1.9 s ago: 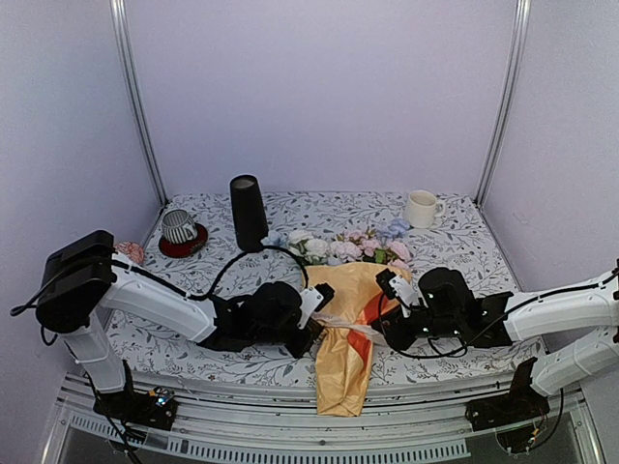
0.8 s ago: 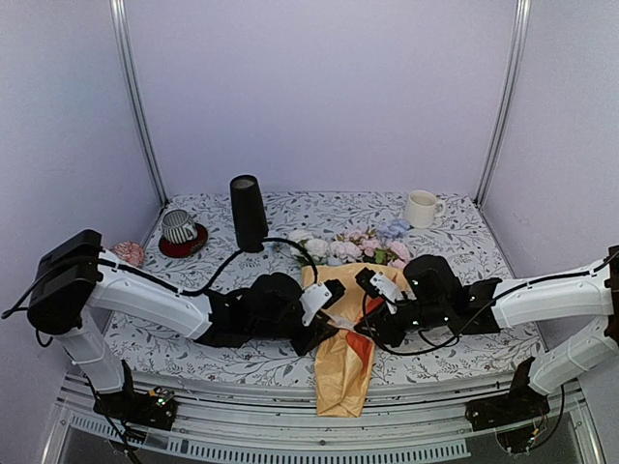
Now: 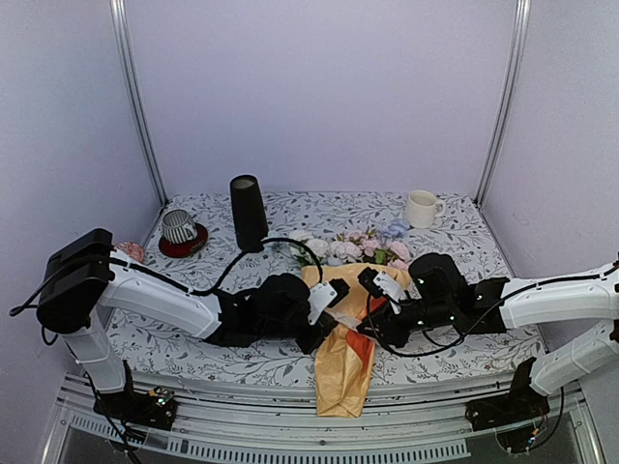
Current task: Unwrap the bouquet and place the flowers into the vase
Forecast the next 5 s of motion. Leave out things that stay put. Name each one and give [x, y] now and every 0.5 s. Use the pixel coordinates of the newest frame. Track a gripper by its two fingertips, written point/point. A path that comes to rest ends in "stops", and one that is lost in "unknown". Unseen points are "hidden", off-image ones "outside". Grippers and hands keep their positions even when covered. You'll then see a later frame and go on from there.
cream printed ribbon: [346, 322] [344, 320] [342, 319] [340, 318] [341, 318] [347, 316] [360, 309] [360, 311] [358, 311] stops
robot's left gripper: [335, 323]/[335, 323] [325, 318]/[325, 318] [326, 319]/[326, 319] [326, 319]/[326, 319] [323, 317]/[323, 317] [323, 317]/[323, 317] [316, 321]/[316, 321] [315, 320]/[315, 320] [315, 320]/[315, 320] [312, 316]/[317, 320] [318, 298]/[328, 308]
robot's right gripper: [358, 330]/[362, 324] [358, 331]/[362, 325] [353, 330]/[358, 323] [349, 329]/[353, 324] [350, 325]/[357, 316] [353, 329]/[355, 327] [382, 298]/[383, 297] [407, 301]/[416, 298] [375, 312]/[384, 303] [365, 307]/[373, 296] [366, 312]/[373, 302]

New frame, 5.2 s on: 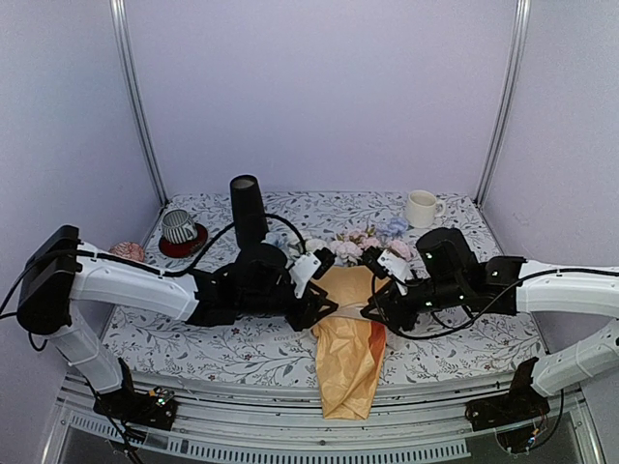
robot's left gripper: [326, 295]/[336, 306] [332, 304]/[341, 316] [330, 309]/[338, 321] [327, 307]/[336, 319] [327, 304]/[336, 316] [327, 304]/[336, 317] [327, 303]/[336, 315] [337, 279]/[351, 294] [336, 279]/[336, 279] [326, 279]/[326, 279] [327, 276]/[327, 276]
robot's right gripper: [362, 314]/[368, 304] [357, 321]/[364, 308] [360, 317]/[371, 302] [371, 293]/[386, 280] [377, 285]/[391, 275] [374, 301]/[386, 291] [382, 307]/[383, 306] [351, 274]/[352, 273] [349, 284]/[352, 281] [366, 303]/[375, 294] [367, 306]/[377, 296]

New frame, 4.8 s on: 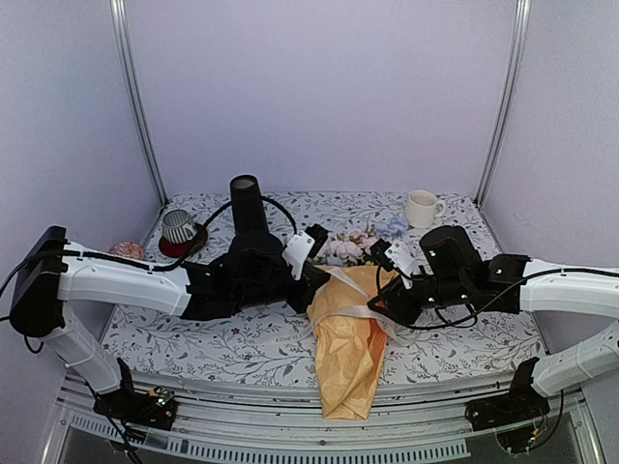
cream printed ribbon: [354, 308] [354, 308] [354, 288] [358, 289] [359, 296] [357, 300] [356, 299] [355, 299] [360, 301] stops
robot's left gripper: [327, 275]/[327, 275] [327, 276]/[327, 276] [321, 280]/[329, 287] [322, 268]/[338, 283] [338, 263]/[342, 267] [335, 259]/[335, 259] [331, 254]/[331, 254] [328, 256]/[328, 256] [320, 260]/[333, 269] [331, 279]/[343, 288] [347, 290]/[360, 300]
robot's right gripper: [369, 306]/[378, 296] [367, 305]/[372, 299] [363, 277]/[364, 277] [351, 267]/[352, 265] [348, 271]/[349, 269] [358, 289]/[366, 281] [354, 291]/[362, 282] [355, 296]/[357, 294] [356, 271]/[356, 270] [344, 253]/[345, 252] [342, 250]/[343, 249]

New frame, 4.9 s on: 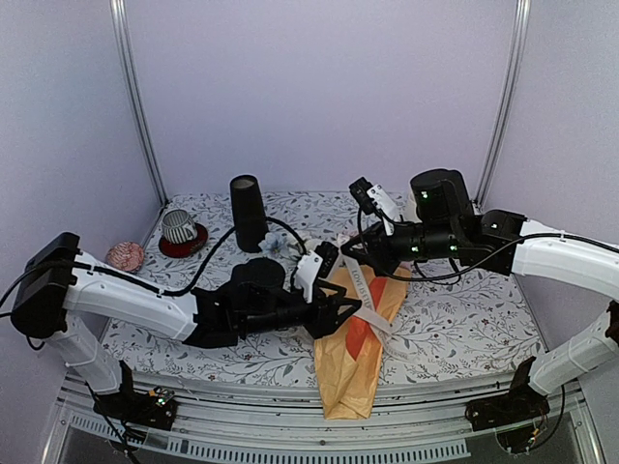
cream printed ribbon: [362, 303] [360, 305] [353, 305] [339, 299] [338, 300] [337, 300] [337, 300] [336, 302] [332, 308] [329, 313] [329, 314]
robot's left gripper: [345, 290]/[359, 301] [364, 286]/[366, 288] [344, 252]/[344, 252] [322, 237]/[322, 237] [321, 239]/[321, 239] [319, 242]/[319, 242] [315, 240]/[315, 240] [315, 241]/[315, 241] [304, 254]/[316, 260] [326, 278]/[336, 288] [333, 263]/[349, 273]
robot's right gripper: [342, 250]/[343, 249] [341, 246]/[342, 245] [357, 256]/[366, 248] [351, 289]/[360, 278] [352, 292]/[356, 286] [349, 284]/[353, 280] [348, 299]/[358, 286] [352, 298]/[352, 297] [342, 257]/[343, 257] [333, 228]/[334, 227] [331, 229]/[332, 228]

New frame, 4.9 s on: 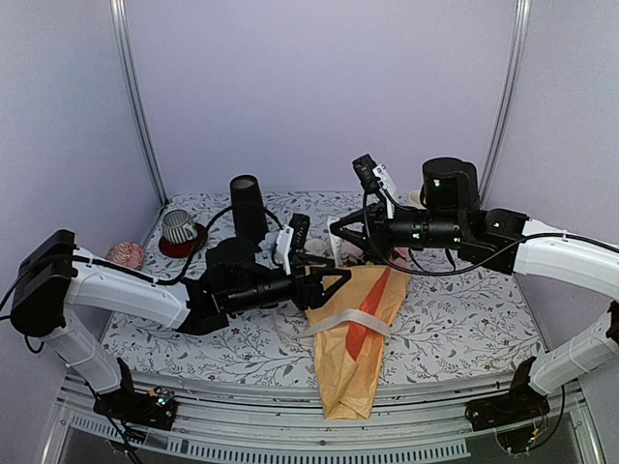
cream printed ribbon: [329, 314] [327, 315] [313, 318] [298, 322] [283, 326] [297, 321] [310, 317] [324, 313] [319, 332] stops
robot's left gripper: [334, 263]/[349, 273] [335, 255]/[345, 262] [322, 249]/[322, 249] [256, 211]/[256, 211] [198, 203]/[198, 203] [184, 210]/[184, 210] [183, 214]/[183, 214] [178, 216]/[178, 216] [169, 216]/[169, 216] [155, 223]/[155, 223] [139, 221]/[140, 221]
robot's right gripper: [331, 229]/[332, 228] [330, 229]/[330, 228] [336, 243]/[343, 236] [339, 276]/[346, 267] [317, 308]/[328, 292] [323, 336]/[336, 317] [335, 307]/[335, 306] [407, 242]/[409, 242] [466, 248]/[475, 251] [482, 262]/[498, 273] [499, 245]/[516, 258]

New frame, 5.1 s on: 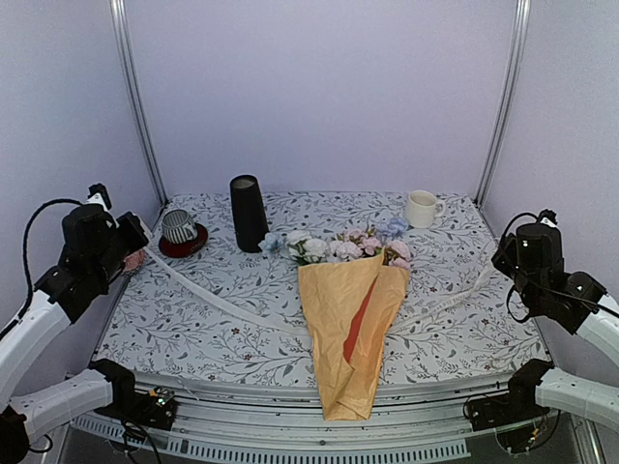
robot's left gripper: [136, 220]/[137, 220] [110, 237]/[136, 216] [102, 228]/[130, 205] [148, 219]/[175, 208] [190, 229]/[219, 224] [217, 233]/[252, 233] [212, 233]/[247, 232] [217, 238]/[251, 238] [236, 247]/[273, 252] [242, 252]/[274, 263] [269, 265]/[295, 280]
robot's right gripper: [502, 240]/[520, 253] [496, 237]/[526, 257] [480, 234]/[513, 251] [448, 245]/[481, 254] [429, 253]/[460, 258] [423, 262]/[454, 266] [422, 258]/[452, 261] [419, 261]/[449, 264] [417, 265]/[446, 268] [413, 269]/[441, 271] [387, 287]/[411, 286]

